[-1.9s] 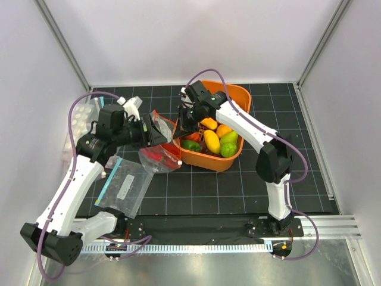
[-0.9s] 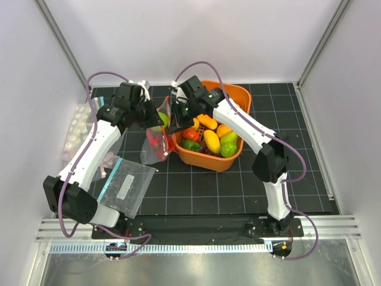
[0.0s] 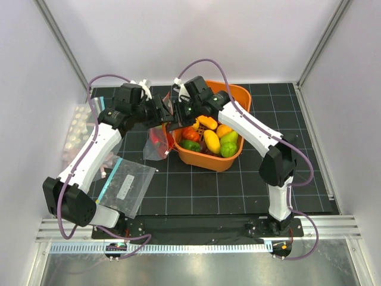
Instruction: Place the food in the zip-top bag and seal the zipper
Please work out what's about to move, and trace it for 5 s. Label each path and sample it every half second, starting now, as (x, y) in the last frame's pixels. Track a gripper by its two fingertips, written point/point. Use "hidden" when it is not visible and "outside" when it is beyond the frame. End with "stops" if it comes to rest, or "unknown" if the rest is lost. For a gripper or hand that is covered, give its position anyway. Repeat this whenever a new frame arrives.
clear bag with orange zipper: (160, 131) (162, 130) (163, 131) (163, 132) (160, 132) (160, 131) (154, 120) (145, 126) (147, 121) (143, 122) (127, 142)
green round fruit: (160, 120) (161, 119) (160, 121) (161, 121) (157, 122) (153, 121) (146, 110) (139, 116) (141, 111) (135, 112) (112, 136)
red toy lobster: (160, 139) (162, 138) (163, 139) (163, 139) (163, 139) (160, 141) (156, 130) (150, 134) (150, 130) (146, 131) (130, 149)
robot's left gripper: (164, 122)/(173, 118) (162, 122)/(174, 116) (154, 116)/(164, 108) (161, 117)/(173, 109) (169, 111)/(170, 111) (161, 113)/(161, 113) (154, 97)/(154, 97) (150, 101)/(150, 101) (150, 100)/(150, 100) (145, 99)/(145, 99) (124, 114)/(124, 114)
robot's right gripper: (170, 130)/(170, 130) (171, 127)/(171, 127) (171, 131)/(171, 131) (171, 131)/(171, 131) (167, 132)/(176, 129) (173, 146)/(185, 139) (168, 151)/(180, 143) (158, 150)/(172, 137) (149, 159)/(164, 140) (156, 150)/(159, 147) (151, 159)/(152, 158)

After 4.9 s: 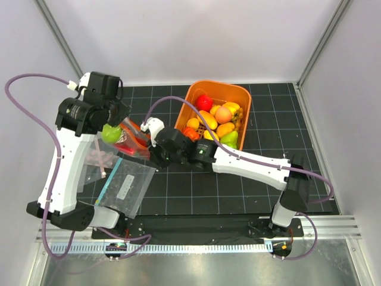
clear bag with orange zipper: (126, 139) (135, 164) (150, 169) (167, 166) (181, 157) (169, 161) (166, 161) (170, 160) stops
green round fruit: (111, 133) (121, 155) (139, 158) (159, 148) (182, 139) (168, 142) (165, 142) (173, 141) stops
red toy lobster: (129, 146) (137, 171) (151, 175) (167, 168) (181, 158) (168, 162) (165, 162) (170, 163) stops
orange basket of toy produce: (214, 126) (214, 126) (214, 126) (221, 123) (236, 117) (239, 107) (239, 101) stops
clear bag with blue zipper: (126, 187) (125, 188) (128, 181) (134, 174) (140, 169) (134, 171) stops
robot's left gripper: (126, 113)/(126, 113) (129, 137)/(129, 137) (159, 145)/(159, 145) (183, 142)/(183, 142) (205, 136)/(205, 136) (191, 146)/(191, 146) (181, 144)/(181, 144) (188, 146)/(202, 146) (173, 156)/(191, 153) (168, 164)/(185, 159) (169, 165)/(186, 161)
robot's right gripper: (152, 158)/(153, 157) (154, 183)/(155, 183) (169, 192)/(170, 192) (182, 195)/(199, 189) (206, 175)/(224, 173) (211, 158)/(228, 160) (211, 143)/(225, 144) (207, 169)/(218, 167) (202, 184)/(209, 184) (194, 180)/(200, 183) (194, 178)/(196, 180)

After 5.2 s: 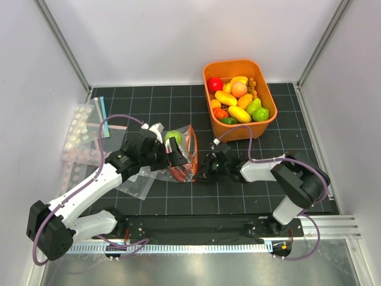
clear bag with orange zipper: (170, 157) (169, 150) (167, 146) (167, 145) (166, 143) (167, 143) (167, 144) (169, 142) (169, 142) (171, 143) (173, 143)
green round fruit: (173, 139) (171, 135) (169, 133) (169, 132) (168, 131) (168, 131) (168, 132) (169, 131) (170, 131) (173, 132) (174, 132)
red toy lobster: (171, 162) (167, 155) (165, 150) (164, 149) (163, 148) (164, 148) (164, 148) (165, 147) (165, 147) stops
robot's left gripper: (169, 165)/(186, 161) (171, 175)/(186, 170) (174, 167)/(186, 170) (176, 163)/(185, 171) (184, 167)/(187, 171) (186, 167)/(187, 169) (186, 168)/(186, 168) (188, 171)/(188, 171) (182, 165)/(190, 175) (187, 160)/(192, 166) (192, 163)/(192, 163)
robot's right gripper: (194, 178)/(195, 179) (190, 169)/(191, 170) (189, 167)/(190, 167) (189, 167)/(190, 168) (186, 164)/(188, 165) (187, 163)/(188, 165) (188, 164)/(189, 165) (190, 162)/(191, 163) (190, 163)/(192, 164) (191, 163)/(192, 165) (193, 158)/(194, 160)

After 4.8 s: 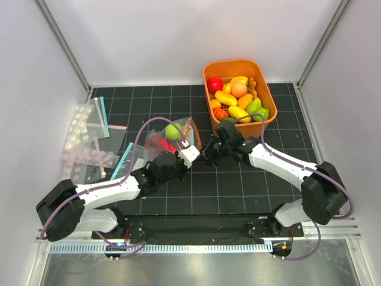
clear bag with orange zipper: (173, 142) (172, 143) (170, 142) (171, 141) (173, 140) (170, 143) (168, 145) (167, 148) (166, 153) (167, 159) (170, 162)
green round fruit: (174, 132) (173, 133) (170, 132) (170, 131) (171, 131) (171, 133) (170, 136) (168, 138) (169, 143) (170, 146) (172, 145)
red toy lobster: (168, 147) (168, 148) (167, 148) (168, 148) (169, 147) (167, 150) (165, 152) (164, 155) (163, 160) (164, 164) (168, 164)
robot's left gripper: (192, 162)/(192, 162) (191, 165)/(191, 165) (192, 165)/(195, 169) (194, 159)/(200, 167) (196, 159)/(196, 159) (193, 164)/(193, 164) (192, 166)/(192, 166) (191, 168)/(191, 168) (189, 173)/(189, 173) (188, 182)/(189, 183) (179, 169)/(193, 182)
robot's right gripper: (192, 160)/(194, 161) (193, 158)/(195, 160) (197, 156)/(198, 157) (195, 154)/(197, 156) (197, 154)/(199, 155) (193, 153)/(195, 154) (191, 149)/(193, 150) (188, 142)/(189, 143) (185, 139)/(186, 140) (185, 130)/(186, 131) (187, 128)/(197, 134)

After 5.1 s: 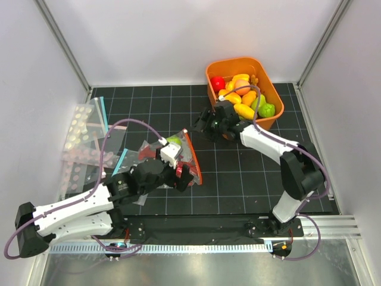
clear bag with orange zipper: (170, 162) (171, 163) (170, 163) (167, 165) (167, 164) (167, 165) (167, 164) (171, 156) (194, 130) (199, 123) (190, 135)
green round fruit: (173, 145) (173, 145) (172, 146) (171, 148) (171, 149) (171, 149) (170, 147) (171, 138) (192, 114) (196, 108) (194, 121)
red toy lobster: (168, 164) (169, 166) (168, 165) (165, 166) (165, 167) (165, 168) (166, 167) (170, 160) (193, 136) (199, 129) (187, 139)
orange basket of toy produce: (243, 97) (242, 97) (237, 96) stops
clear bag with blue zipper: (132, 177) (131, 177) (131, 177) (130, 177) (130, 177) (130, 177) (130, 177) (132, 176) (141, 169) stops
robot's left gripper: (176, 164)/(193, 175) (155, 148)/(176, 145) (142, 146)/(161, 137) (140, 147)/(159, 138) (143, 146)/(161, 137) (147, 146)/(165, 139) (150, 151)/(168, 144) (151, 152)/(168, 145) (153, 142)/(170, 135) stops
robot's right gripper: (190, 130)/(201, 136) (200, 146)/(210, 149) (183, 140)/(194, 140) (189, 155)/(190, 155) (191, 141)/(196, 140) (188, 159)/(199, 159) (182, 161)/(189, 161) (186, 147)/(186, 147) (207, 123)/(207, 123) (212, 110)/(212, 110) (216, 106)/(230, 109)

